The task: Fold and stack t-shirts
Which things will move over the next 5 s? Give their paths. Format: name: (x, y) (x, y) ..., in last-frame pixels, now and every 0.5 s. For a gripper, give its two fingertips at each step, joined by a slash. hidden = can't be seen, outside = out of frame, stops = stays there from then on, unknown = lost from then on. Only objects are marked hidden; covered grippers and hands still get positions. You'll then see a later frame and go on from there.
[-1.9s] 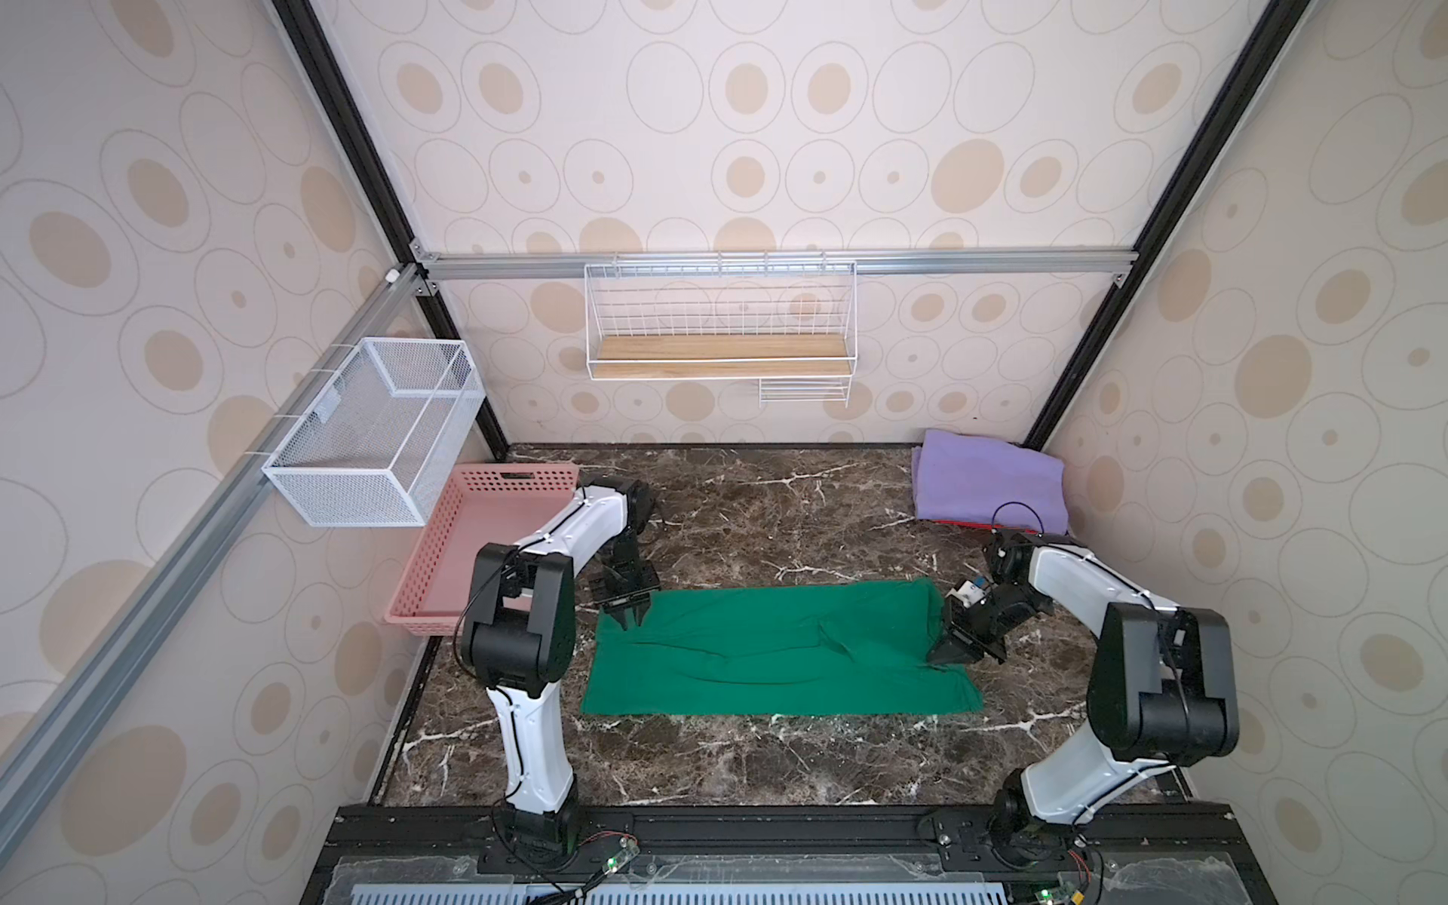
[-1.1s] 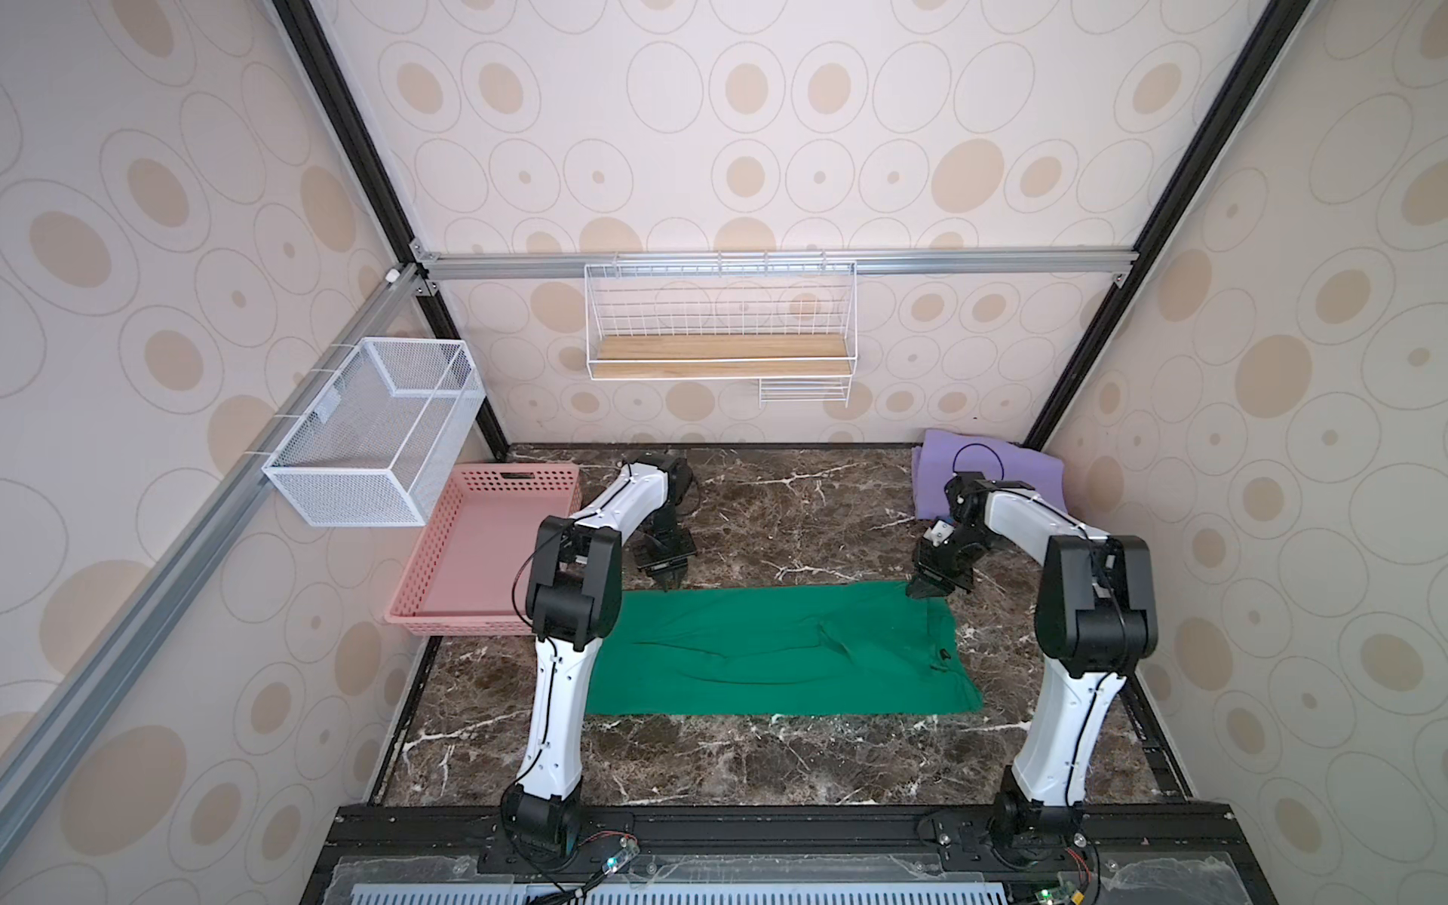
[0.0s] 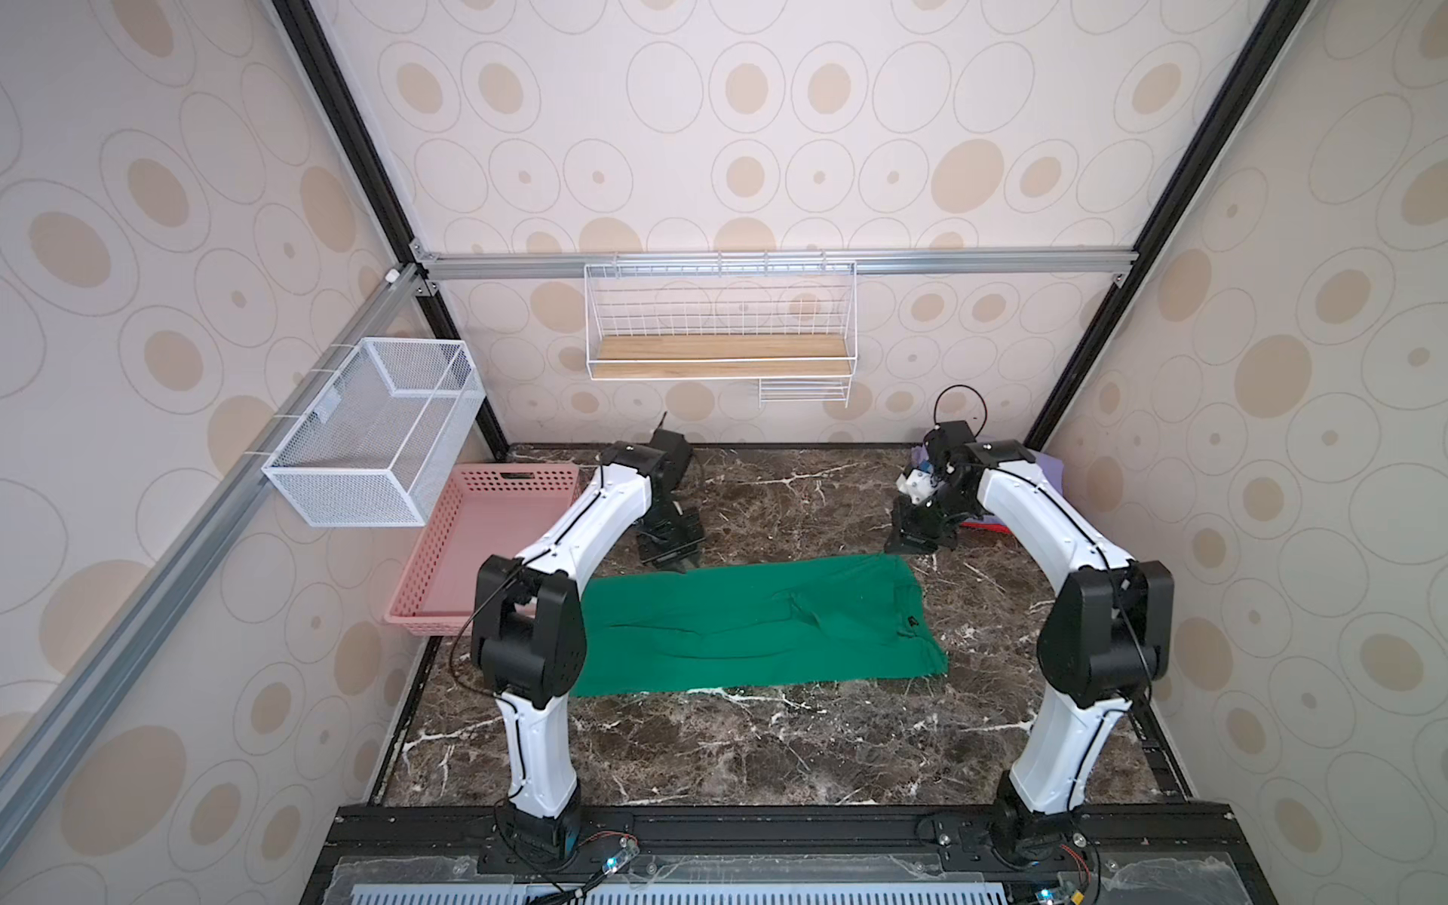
green t-shirt: (753, 624) (753, 624) (733, 611) (726, 602) (720, 593) (749, 610) (780, 628) (801, 640) (801, 640) (800, 640) (789, 642)
robot's left gripper: (684, 569)/(696, 564) (679, 577)/(698, 568) (649, 586)/(684, 573) (624, 590)/(663, 576) (621, 592)/(662, 578) (618, 596)/(660, 582) (623, 594)/(664, 581) (634, 682)/(674, 667) (651, 666)/(690, 650) (645, 643)/(685, 628) (648, 632)/(688, 618)
robot's right gripper: (886, 550)/(891, 552) (885, 664)/(890, 667) (854, 589)/(859, 590) (845, 503)/(851, 507) (697, 652)/(705, 653) (672, 663)/(679, 664) (801, 704)/(808, 707) (886, 690)/(898, 694) (858, 581)/(871, 587) (857, 538)/(868, 543) (819, 535)/(829, 540)

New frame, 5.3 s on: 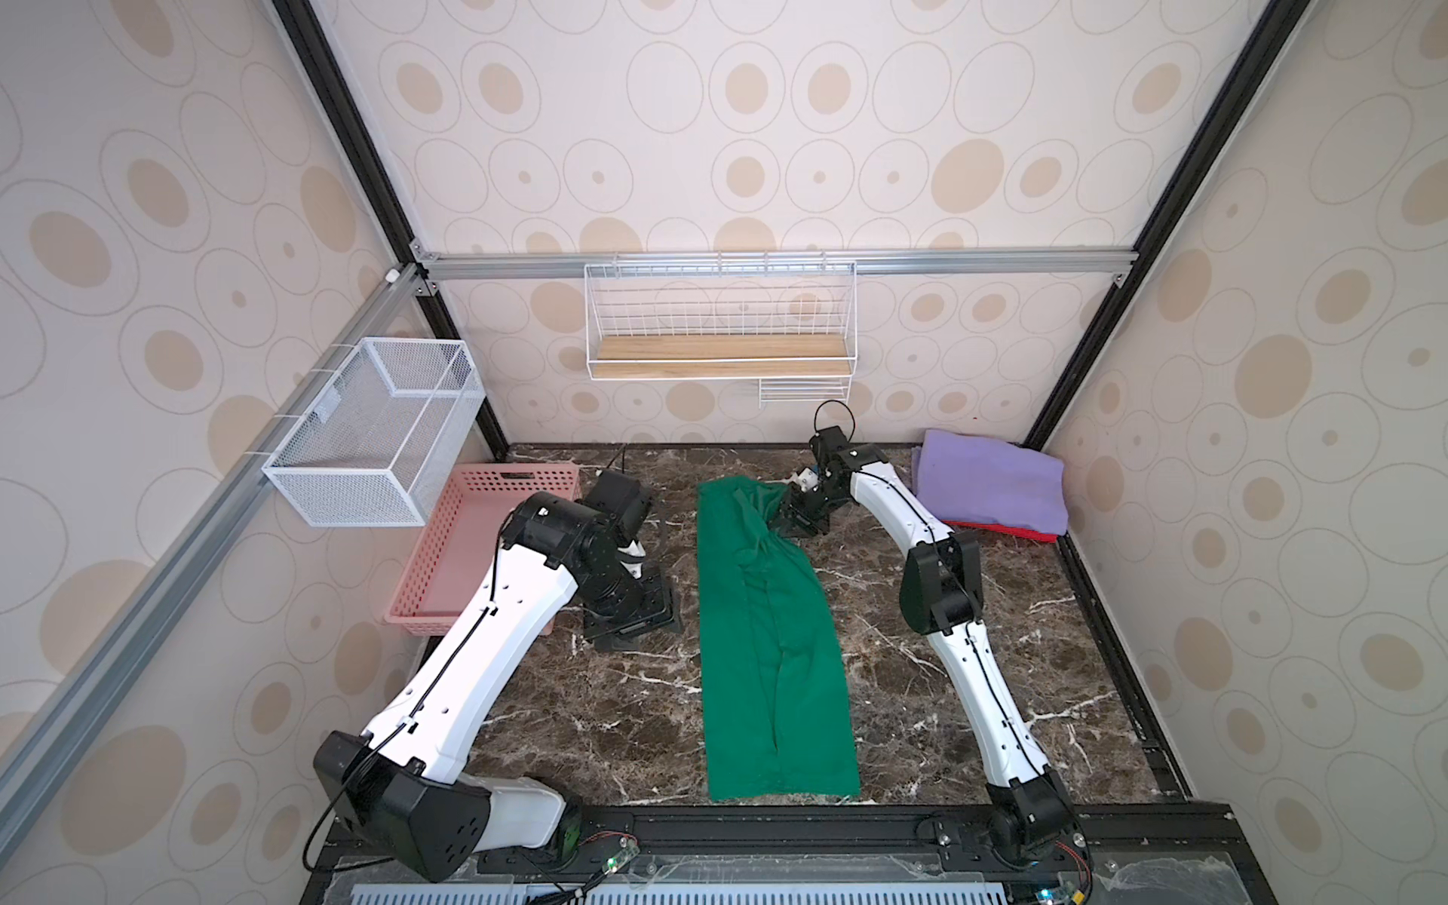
green t-shirt: (769, 645) (783, 641) (787, 640) (787, 640) (786, 641) (795, 637) (819, 622) stops
robot's left gripper: (641, 644)/(683, 630) (646, 647)/(686, 632) (657, 665)/(695, 648) (663, 703)/(699, 687) (661, 700)/(699, 686) (655, 700)/(694, 686) (658, 721)/(696, 706) (704, 737)/(741, 728) (750, 738)/(784, 729) (764, 749)/(796, 739) (777, 755)/(779, 754)
robot's right gripper: (767, 526)/(779, 535) (833, 527)/(846, 535) (870, 556)/(888, 564) (850, 727)/(872, 732) (829, 704)/(849, 709) (836, 706)/(854, 712) (868, 671)/(888, 677) (894, 709)/(916, 715) (897, 734)/(919, 743) stops

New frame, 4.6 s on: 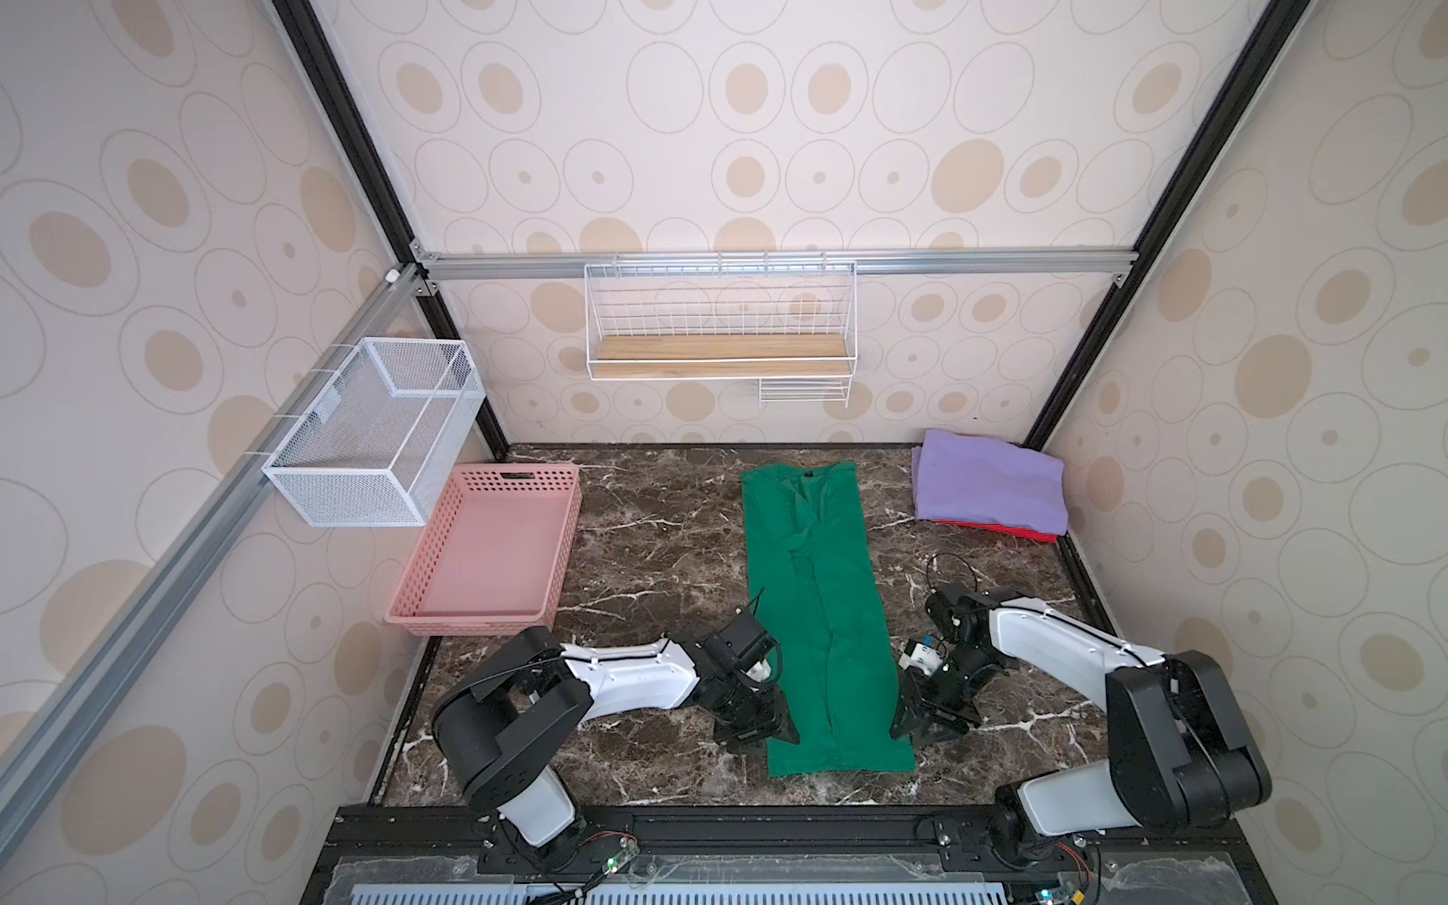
green t-shirt: (819, 622) (819, 622) (819, 622) (818, 622) (815, 615) (809, 588) (806, 572) (804, 565) stops
robot's left gripper: (768, 752)/(797, 742) (776, 755)/(777, 754) (773, 755)/(774, 755) (768, 758)/(769, 758) (754, 740)/(755, 740) (744, 687)/(746, 687) (747, 641)/(749, 641) (740, 599)/(741, 599) (741, 585)/(742, 585) (744, 583)/(745, 583) (733, 585)/(758, 586)
robot's right gripper: (894, 735)/(915, 744) (894, 735)/(915, 744) (897, 756)/(919, 767) (893, 750)/(895, 751) (892, 723)/(893, 723) (884, 681)/(885, 681) (868, 628)/(869, 629) (865, 600)/(866, 600) (865, 587)/(866, 587) (860, 581)/(860, 581) (865, 584)/(874, 589)

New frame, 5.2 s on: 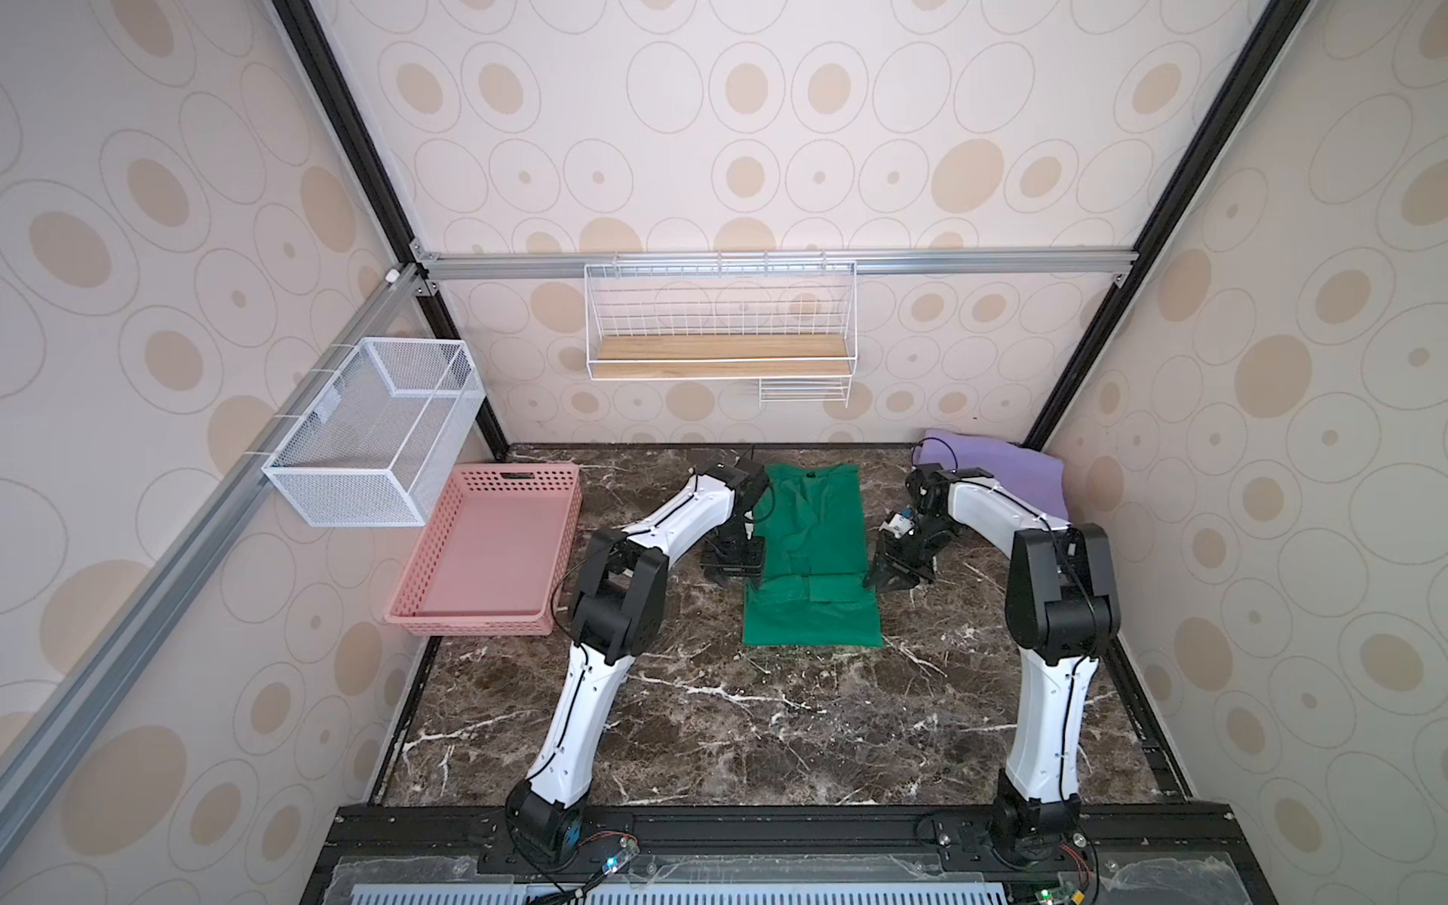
green t-shirt: (810, 557) (806, 569) (802, 581) (799, 593) stops
robot's left gripper: (727, 583)/(756, 584) (748, 600)/(780, 595) (760, 622)/(788, 618) (722, 681)/(752, 677) (713, 659)/(746, 654) (712, 651)/(745, 647) (706, 655)/(739, 653) stops
robot's right gripper: (865, 585)/(875, 591) (870, 602)/(882, 607) (848, 643)/(859, 649) (862, 688)/(874, 694) (881, 698)/(895, 703) (830, 650)/(842, 654) (809, 653)/(821, 656) (796, 634)/(808, 638) (790, 581)/(801, 585) (839, 642)/(852, 645) (849, 650)/(861, 654)

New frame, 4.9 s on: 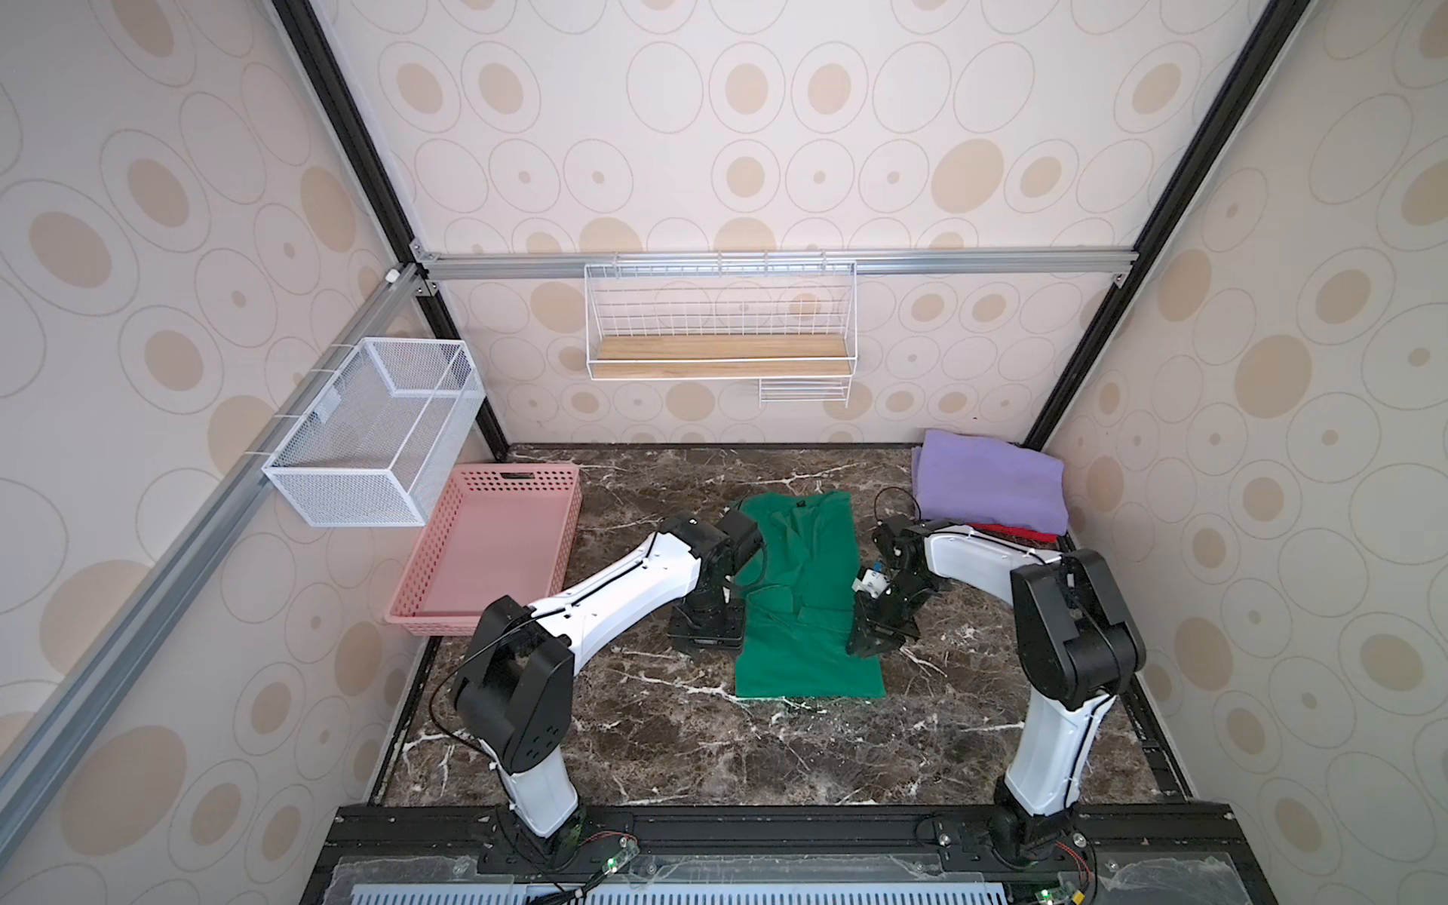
green t-shirt: (803, 597) (801, 593) (801, 593) (801, 593) (801, 593) (799, 600) (805, 645) stops
robot's left gripper: (701, 655)/(735, 656) (698, 657)/(732, 660) (699, 652)/(733, 655) (712, 669)/(745, 670) (735, 656)/(767, 653) (758, 658)/(787, 654) (731, 709)/(762, 706) (714, 698)/(748, 696) (692, 726)/(726, 726) (681, 732)/(715, 735) (679, 727)/(714, 732)
robot's right gripper: (849, 650)/(861, 655) (843, 619)/(854, 624) (827, 548)/(838, 553) (871, 651)/(896, 662) (870, 657)/(895, 668) (847, 658)/(870, 669) (869, 717)/(893, 729) (892, 735)/(920, 746) (873, 762)/(900, 776) (845, 752)/(869, 768) (858, 751)/(861, 753)

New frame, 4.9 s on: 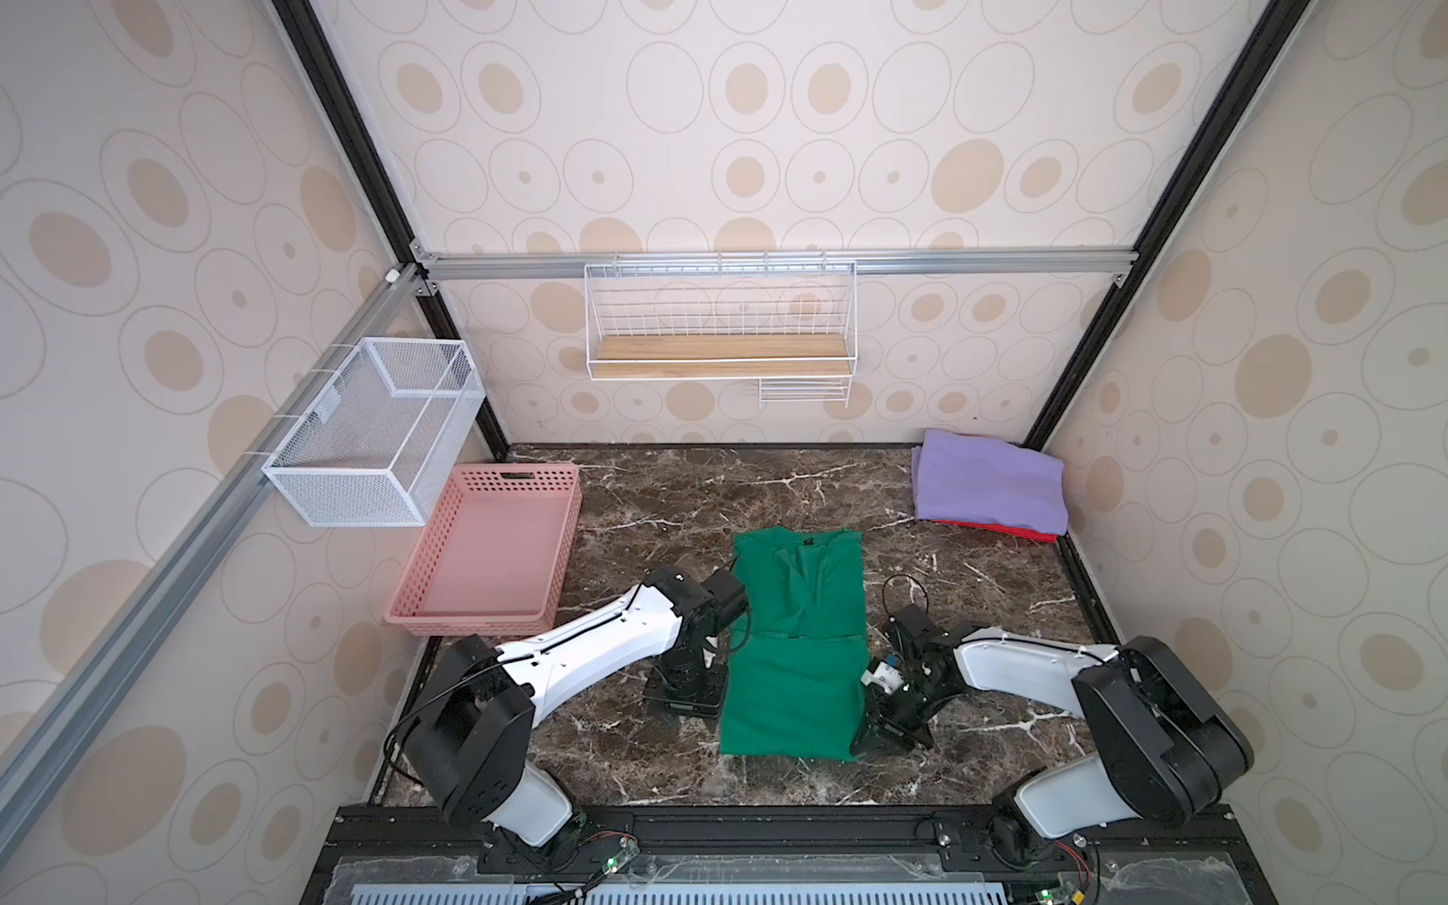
green t-shirt: (796, 647) (798, 647) (799, 647) (803, 652) (803, 647) (803, 639) (804, 648) (807, 649) (808, 625) stops
robot's left gripper: (678, 726)/(712, 731) (690, 753)/(723, 752) (720, 759)/(751, 747) (748, 751)/(749, 750) (733, 740)/(734, 739) (739, 687)/(741, 687) (719, 728)/(720, 728) (735, 707)/(737, 707) (729, 639)/(730, 639) (738, 600)/(740, 600) (749, 575)/(755, 573)
robot's right gripper: (854, 750)/(862, 755) (859, 752)/(863, 754) (862, 756)/(866, 757) (872, 761)/(876, 762) (877, 744)/(881, 745) (876, 718)/(881, 719) (883, 741)/(888, 742) (898, 737)/(902, 738) (883, 670)/(887, 670) (878, 624)/(882, 625) (862, 607)/(870, 610)

